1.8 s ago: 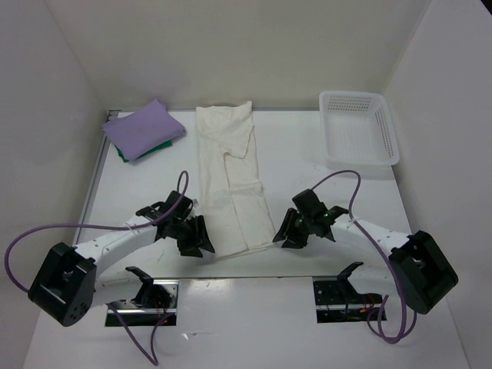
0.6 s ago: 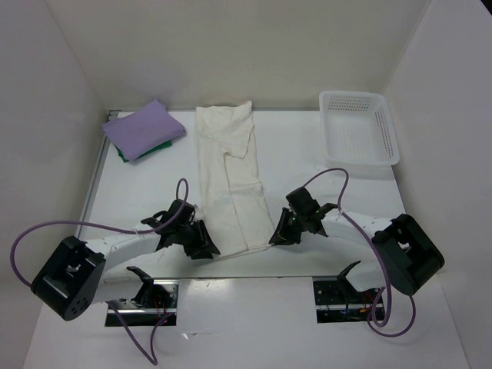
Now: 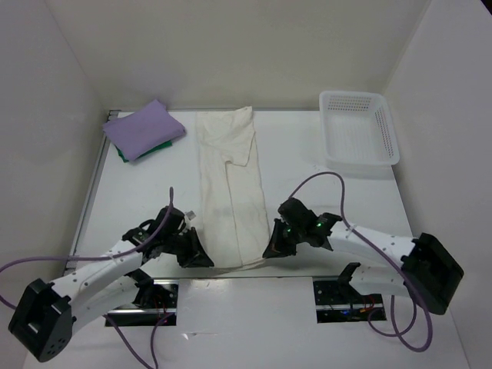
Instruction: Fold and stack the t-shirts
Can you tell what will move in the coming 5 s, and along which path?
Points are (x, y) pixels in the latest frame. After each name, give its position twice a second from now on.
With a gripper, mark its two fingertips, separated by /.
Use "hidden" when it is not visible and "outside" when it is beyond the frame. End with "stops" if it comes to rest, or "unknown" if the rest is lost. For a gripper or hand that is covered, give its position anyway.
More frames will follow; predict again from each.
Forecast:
white t-shirt: (230, 189) (229, 165) (230, 165) (230, 161) (230, 161) (230, 162) (234, 170) (234, 170) (234, 170) (237, 170) (240, 170)
robot's left gripper: (213, 264)/(213, 264) (211, 220)/(211, 220) (202, 180)/(202, 180) (200, 172)/(203, 169) (214, 162)/(221, 157) (220, 209)/(228, 205) (199, 216)/(209, 210) (196, 222)/(206, 216) (203, 220)/(205, 219) (203, 225)/(203, 225) (208, 178)/(208, 178)
robot's right gripper: (264, 256)/(264, 256) (268, 204)/(268, 204) (260, 175)/(260, 175) (254, 160)/(256, 161) (262, 165)/(262, 165) (264, 200)/(264, 200) (260, 212)/(264, 214) (264, 215)/(272, 219) (263, 220)/(264, 221) (268, 227)/(268, 227) (277, 186)/(277, 186)

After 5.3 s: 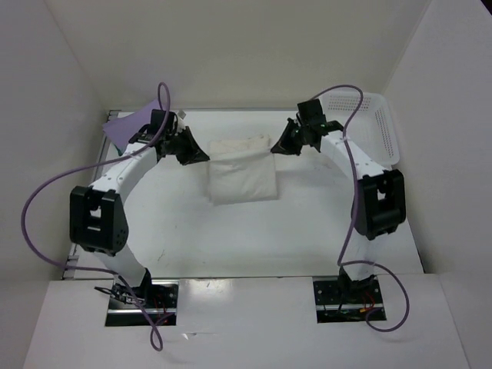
white t-shirt: (242, 170) (245, 155) (244, 150) (244, 150) (244, 150) (248, 145) (210, 118) (160, 110) (150, 124) stops
robot's left gripper: (208, 158)/(208, 158) (211, 134)/(211, 134) (193, 123)/(201, 115) (218, 164)/(230, 155) (208, 163)/(220, 151) (223, 158)/(226, 155) (221, 91)/(222, 91) (122, 149)/(131, 131) (122, 148)/(132, 128) (148, 170)/(163, 154) (160, 191)/(177, 178)
robot's right gripper: (273, 151)/(273, 151) (266, 125)/(266, 125) (264, 116)/(266, 117) (276, 143)/(277, 144) (285, 170)/(293, 174) (287, 170)/(295, 175) (286, 176)/(294, 180) (284, 178)/(292, 182) (283, 183)/(294, 189) (279, 184)/(297, 193) (282, 186)/(301, 195)

